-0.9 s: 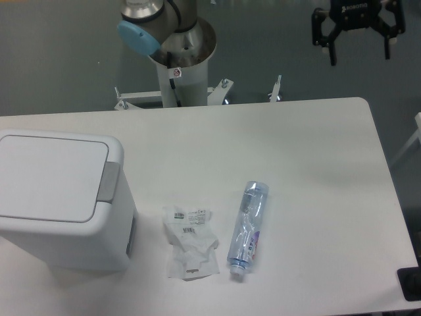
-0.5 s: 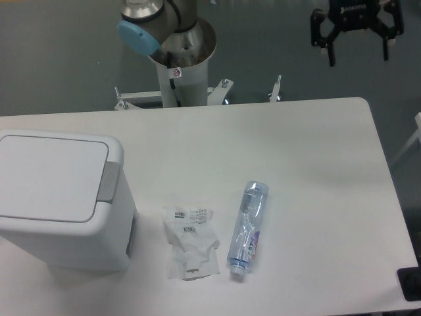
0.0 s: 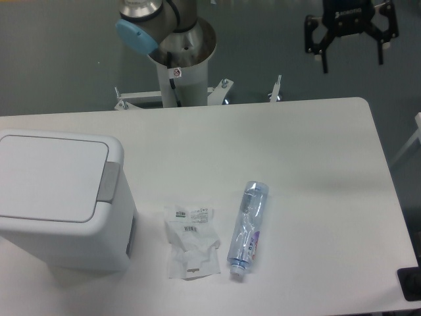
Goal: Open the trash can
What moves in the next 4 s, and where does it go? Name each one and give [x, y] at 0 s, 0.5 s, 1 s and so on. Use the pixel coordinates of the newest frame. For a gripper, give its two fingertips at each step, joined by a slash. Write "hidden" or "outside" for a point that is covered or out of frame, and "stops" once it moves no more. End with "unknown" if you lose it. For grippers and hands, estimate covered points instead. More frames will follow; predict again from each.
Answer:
white trash can lid: [50, 178] [50, 178] [50, 178] [50, 178] [50, 178] [50, 178] [29, 161] [2, 143] [2, 148]
gripper: [384, 59]/[332, 68] [338, 81]/[287, 92] [276, 131]/[226, 141] [232, 170]/[182, 177] [191, 185]/[140, 190] [170, 185]/[120, 188] [166, 185]/[116, 186] [165, 185]/[115, 187] [181, 176]/[126, 179]

